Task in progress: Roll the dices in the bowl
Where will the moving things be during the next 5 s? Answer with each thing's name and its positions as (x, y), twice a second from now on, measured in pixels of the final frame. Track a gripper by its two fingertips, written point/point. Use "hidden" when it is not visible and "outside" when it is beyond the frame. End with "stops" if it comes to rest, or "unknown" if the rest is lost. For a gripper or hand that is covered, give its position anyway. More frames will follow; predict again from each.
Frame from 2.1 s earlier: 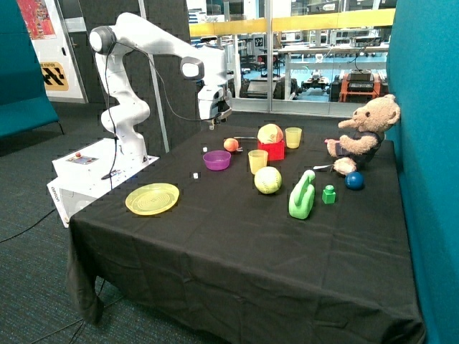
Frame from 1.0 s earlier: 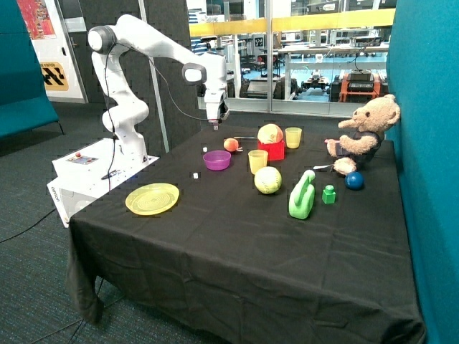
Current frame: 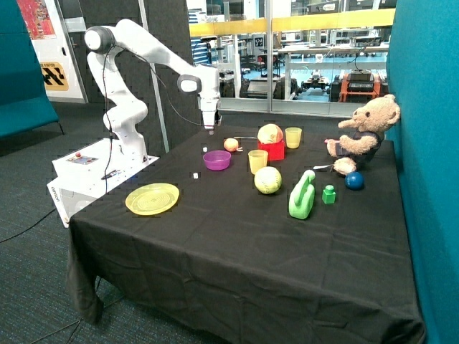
gripper: (213, 134)/(214, 131) (210, 136)/(210, 132) (208, 140)/(206, 136) (206, 143)/(204, 140) (206, 146)/(205, 143) (205, 149)/(204, 145) (205, 151)/(204, 147) (206, 152)/(205, 149) stops

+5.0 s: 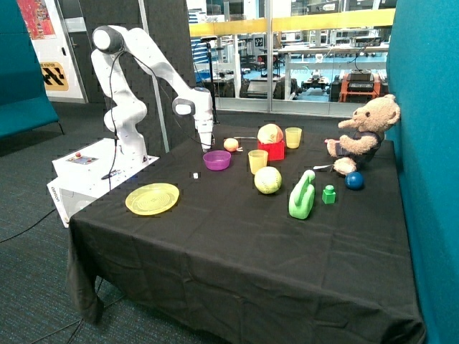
small white die: (205, 149) (205, 149) (205, 149) (211, 136) (214, 129) (217, 124) (219, 120) hidden hidden hidden hidden
gripper: (207, 153)/(207, 150) (207, 152)/(207, 151) (207, 152)/(207, 150) (213, 138)/(213, 136) (220, 125)/(219, 124) (224, 118)/(224, 117) (221, 121)/(221, 120) (221, 125)/(221, 124) (222, 127)/(222, 125) (221, 129)/(222, 125) (216, 135)/(218, 130)

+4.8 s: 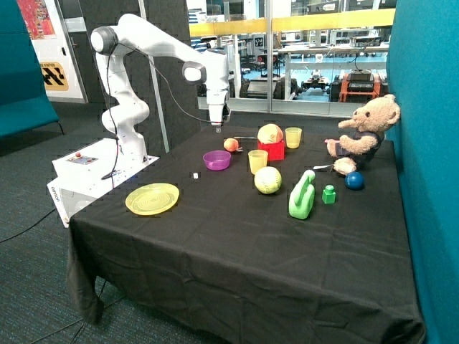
gripper: (219, 132)/(221, 127) (209, 140)/(211, 135) (201, 148)/(203, 145) (197, 157)/(199, 154) (194, 167)/(197, 162) (195, 172)/(198, 167) (197, 174)/(199, 167) (196, 176)/(198, 170) (196, 178)/(197, 173) stops

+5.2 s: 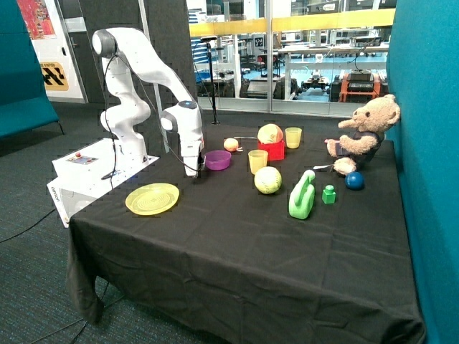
small white die: (196, 176) (196, 172) (197, 168) (198, 160) (201, 144) (205, 130) (210, 121) (216, 121) (220, 122) (221, 124) hidden
gripper: (195, 177)/(196, 173) (197, 175)/(197, 173) (199, 170)/(199, 169) (198, 161)/(198, 159) (201, 146)/(201, 144) (206, 131)/(206, 130) (211, 122)/(211, 120) (217, 123)/(218, 122) (223, 124)/(223, 123) stops

